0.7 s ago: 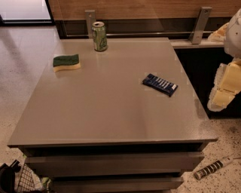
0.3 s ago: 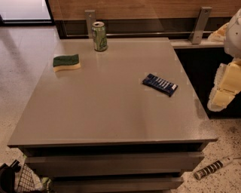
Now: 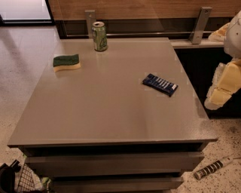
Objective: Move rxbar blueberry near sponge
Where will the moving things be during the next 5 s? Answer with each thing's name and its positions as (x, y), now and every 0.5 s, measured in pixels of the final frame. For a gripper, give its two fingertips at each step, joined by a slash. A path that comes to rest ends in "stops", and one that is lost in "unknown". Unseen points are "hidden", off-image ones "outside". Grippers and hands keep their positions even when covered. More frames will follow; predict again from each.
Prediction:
robot gripper: (210, 107)/(209, 38) (191, 108)/(205, 54) (176, 101)/(200, 58) (166, 92)/(196, 57) (161, 92)/(186, 60) (155, 95)/(176, 64) (152, 98)/(172, 68) (149, 100)/(170, 72) (149, 94)/(168, 73) (152, 87)/(164, 74) (155, 84)/(162, 75)

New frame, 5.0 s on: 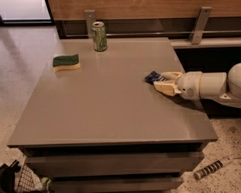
dark blue rxbar blueberry: (161, 83) (154, 76) (144, 66) (127, 56) (100, 60) (77, 66) (62, 68) (52, 68) (49, 67) (53, 73) (66, 90)
robot gripper: (155, 84)/(162, 75) (147, 78)/(154, 68) (138, 67)/(145, 57) (120, 58)/(128, 48) (93, 62)/(100, 52) (70, 69)/(76, 58) (56, 70)/(61, 59) (47, 71)/(52, 59) (44, 70)/(48, 58) (44, 75)/(48, 57) (45, 88)/(50, 52)

